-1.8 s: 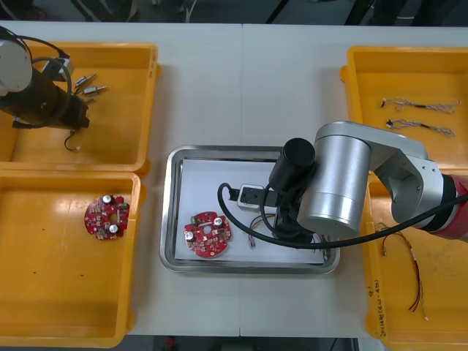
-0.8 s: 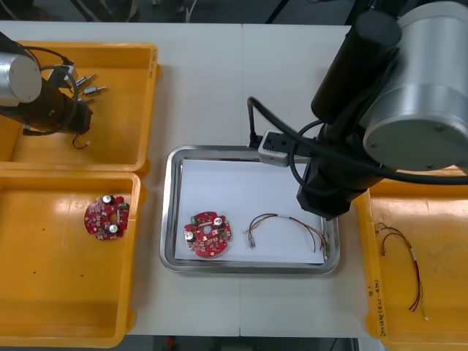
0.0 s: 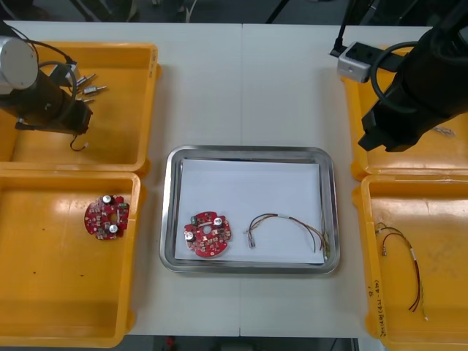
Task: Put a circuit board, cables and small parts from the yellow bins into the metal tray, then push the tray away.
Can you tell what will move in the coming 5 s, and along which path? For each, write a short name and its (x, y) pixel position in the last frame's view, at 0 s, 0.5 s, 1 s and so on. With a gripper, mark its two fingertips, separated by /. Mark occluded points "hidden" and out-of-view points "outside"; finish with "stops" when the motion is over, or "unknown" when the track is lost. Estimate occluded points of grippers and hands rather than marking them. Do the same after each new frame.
small silver motor with black wire: (78, 127) (74, 119) (93, 121) (111, 123) (163, 148) (191, 167) (196, 178) (195, 182) (194, 184) stops
robot's left gripper: (85, 131)/(78, 130) (80, 123)/(73, 121) (92, 119)/(83, 119) (117, 127)/(108, 127) (171, 148)/(162, 149) (199, 169)/(191, 170) (202, 178)/(194, 179) (209, 178)/(187, 181) (208, 178)/(186, 181) (200, 164)/(176, 170) (179, 146)/(154, 151)
robot's right gripper: (365, 142)/(382, 122) (407, 105)/(433, 93) (447, 85)/outside (467, 82)/outside (458, 86)/outside (444, 94)/outside (439, 96)/(459, 114) (440, 94)/(455, 113) (442, 91)/(454, 111) (435, 95)/(444, 115) (431, 105)/(437, 124)

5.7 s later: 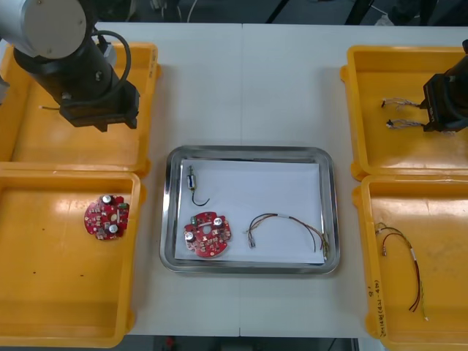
grey and white cable bundle: (420, 127) (420, 127) (420, 127) (420, 128) (420, 128) (429, 109) (450, 70) (449, 57) (431, 62) (427, 83) (414, 123)
robot's left gripper: (132, 126)/(107, 129) (120, 112)/(96, 115) (100, 112)/(77, 111) (86, 106)/(65, 101) (83, 99)/(62, 95) (80, 100)/(60, 94) (89, 102)/(69, 96) (87, 102)/(67, 96) (85, 106)/(66, 99) (83, 104)/(77, 102) (87, 108)/(81, 105)
robot's right gripper: (422, 110)/(426, 130) (419, 117)/(422, 136) (419, 121)/(422, 140) (418, 122)/(421, 139) (419, 130)/(419, 130) (428, 108)/(428, 109) (459, 81)/(459, 82) (454, 28)/(454, 28) (433, 55)/(434, 55) (424, 79)/(425, 79) (410, 123)/(411, 123)

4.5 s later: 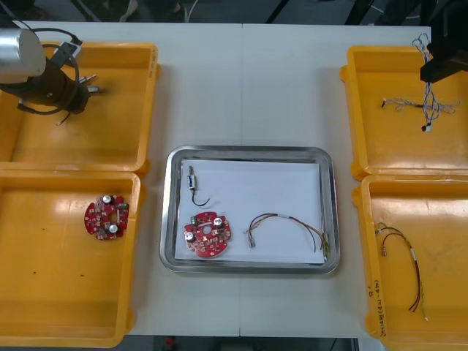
small silver motor with black wire: (75, 105) (79, 107) (78, 100) (70, 94) (63, 87) (57, 81) (59, 82) (62, 88) (71, 108) (81, 125) (92, 135)
small silver motor with black wire: (91, 90) (94, 91) (99, 91) (96, 94) (88, 97) (84, 95) (85, 95) (88, 96) (93, 103) (95, 103) hidden
grey and white cable bundle: (427, 83) (414, 123) (404, 133) (367, 144) (316, 151) (296, 162) (287, 172) (279, 183) (279, 191) (277, 193) (278, 185)
robot's left gripper: (83, 104)/(77, 102) (87, 108)/(81, 105) (86, 103)/(80, 100) (83, 97)/(77, 93) (73, 90)/(65, 87) (68, 83)/(60, 80) (67, 82)/(59, 79) (73, 90)/(65, 88) (82, 111)/(75, 108) (90, 128)/(83, 126) (103, 138)/(97, 137)
robot's right gripper: (424, 79)/(425, 79) (410, 123)/(411, 123) (406, 134)/(406, 133) (362, 145)/(363, 145) (315, 158)/(316, 158) (296, 161)/(296, 161) (289, 177)/(290, 177) (281, 184)/(281, 183) (277, 199)/(285, 181) (277, 198)/(285, 178) (279, 185)/(288, 166)

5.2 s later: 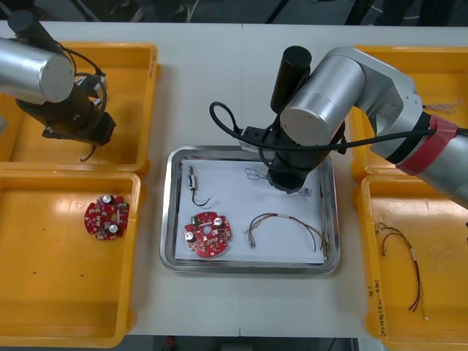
small silver motor with black wire: (97, 139) (98, 137) (66, 125) (41, 115) (52, 109) (80, 108) (102, 115) (106, 118) stops
grey and white cable bundle: (279, 182) (284, 179) (286, 177) (285, 181) (286, 181) (286, 181) (286, 180) (285, 181) (286, 179) (288, 172) (287, 175)
robot's left gripper: (105, 141)/(98, 140) (106, 139)/(99, 138) (76, 127)/(68, 126) (49, 117)/(40, 117) (62, 105)/(53, 104) (90, 105)/(80, 106) (116, 114)/(107, 114) stops
robot's right gripper: (280, 186)/(289, 167) (286, 182)/(292, 169) (288, 177)/(288, 177) (284, 187)/(293, 167) (287, 185)/(295, 165) (287, 185)/(294, 164) (287, 184)/(293, 163) (288, 184)/(291, 163) (288, 181)/(291, 164) (291, 172)/(291, 171) (294, 181)/(297, 159)

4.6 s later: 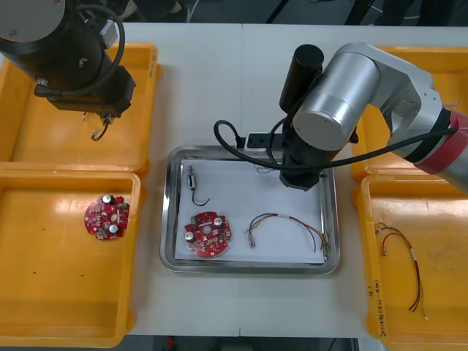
small silver motor with black wire: (106, 118) (106, 118) (106, 118) (107, 118) (108, 120) (124, 123) (149, 135) (177, 151) (196, 166) (201, 174) (205, 179)
grey and white cable bundle: (288, 170) (286, 176) (284, 181) stops
robot's left gripper: (117, 115)/(108, 114) (117, 115)/(108, 114) (117, 115)/(108, 114) (118, 115)/(109, 115) (119, 116)/(110, 116) (130, 119)/(121, 119) (164, 130)/(155, 129) (191, 146)/(182, 145) (203, 160)/(195, 160) (207, 168)/(200, 168) (217, 168)/(194, 169)
robot's right gripper: (292, 173)/(292, 169) (294, 180)/(297, 158) (294, 179)/(297, 157) (300, 182)/(302, 160) (320, 174)/(328, 151) (351, 134)/(370, 114) (449, 103)/outside outside outside outside outside

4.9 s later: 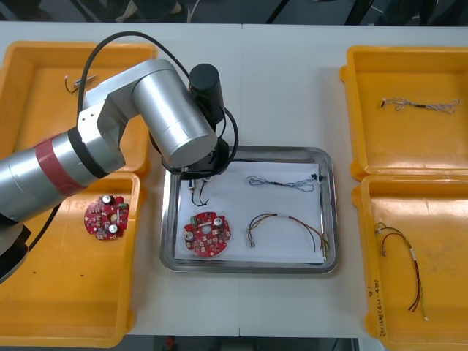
robot's left gripper: (217, 168)/(193, 168) (214, 169)/(191, 170) (185, 145)/(160, 150) (138, 120)/(111, 123) (89, 99)/(62, 102) (50, 116)/(22, 120) (29, 138)/outside (27, 163)/outside (22, 174)/outside (17, 173)/outside (20, 176)/outside
robot's right gripper: outside outside outside outside outside outside (436, 204)/(462, 190) (381, 210)/(399, 187) (309, 217)/(320, 191) (280, 231)/(279, 202) (255, 255)/(254, 228)

